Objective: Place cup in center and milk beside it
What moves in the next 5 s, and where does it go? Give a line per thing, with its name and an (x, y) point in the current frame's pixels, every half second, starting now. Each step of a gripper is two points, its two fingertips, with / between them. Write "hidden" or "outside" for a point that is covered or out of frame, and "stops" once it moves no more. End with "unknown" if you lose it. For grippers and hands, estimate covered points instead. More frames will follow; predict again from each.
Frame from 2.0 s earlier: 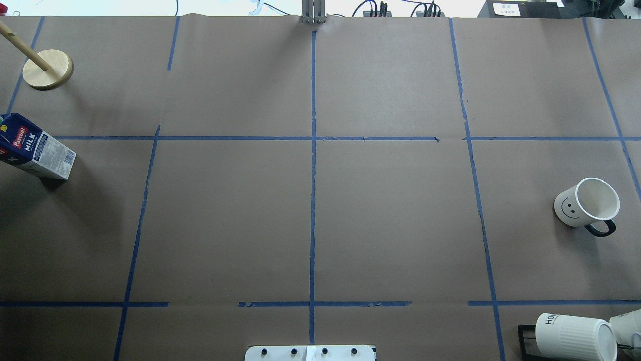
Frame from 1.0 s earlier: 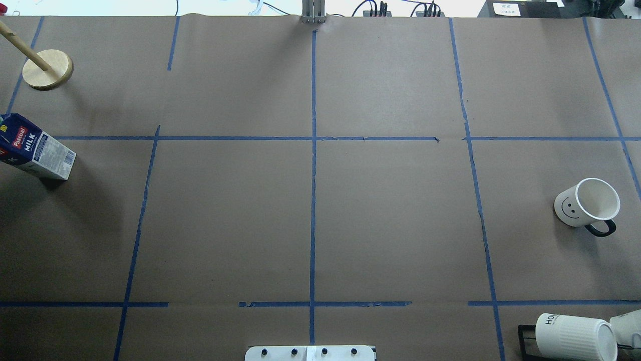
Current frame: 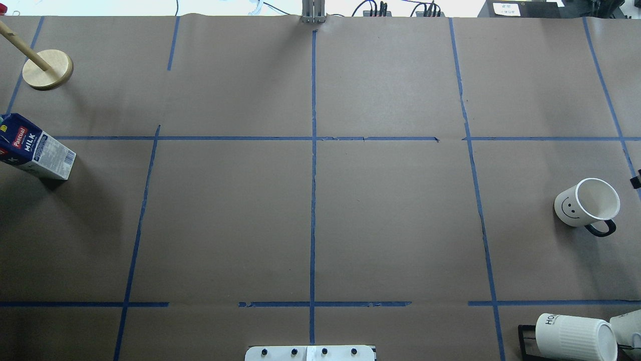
white smiley mug with black handle: (587, 205) (587, 205) (587, 205) (513, 194) (417, 181) (327, 169) (313, 171) (314, 178) stops
robot's left gripper: outside outside outside outside outside outside outside outside outside outside outside/(18, 122)
robot's right gripper: (622, 188)/outside (602, 200)/(633, 196) (596, 204)/(616, 200) (570, 195)/(572, 194) (447, 176)/(450, 176) (345, 167)/(348, 168) (328, 174)/(331, 174) (319, 165)/(344, 167) (382, 135)/(420, 143) (431, 148)/(468, 153) (435, 150)/(473, 155)

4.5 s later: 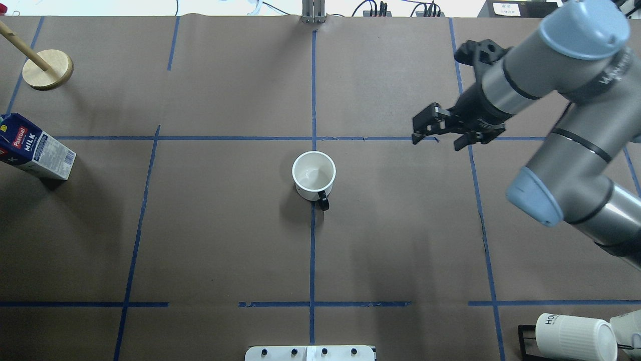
blue and white milk carton: (34, 148) (37, 146) (40, 143) (62, 142) (160, 153) (258, 163) (274, 170) (278, 162) stops
robot's left gripper: outside outside/(17, 121) outside/(34, 134) (20, 122)/(38, 123) (157, 136)/(177, 133) (247, 155)/(265, 152) (264, 162)/(283, 160) (252, 152)/(294, 146) (166, 122)/(215, 115) (24, 121)/(71, 128) outside
robot's right gripper: (430, 148)/(468, 153) (435, 150)/(473, 155) (435, 152)/(472, 157) (432, 155)/(470, 160) (442, 161)/(480, 165) (443, 163)/(481, 167) (443, 163)/(481, 168) (443, 162)/(480, 167) (485, 137)/(523, 142) (598, 121)/(633, 122) outside

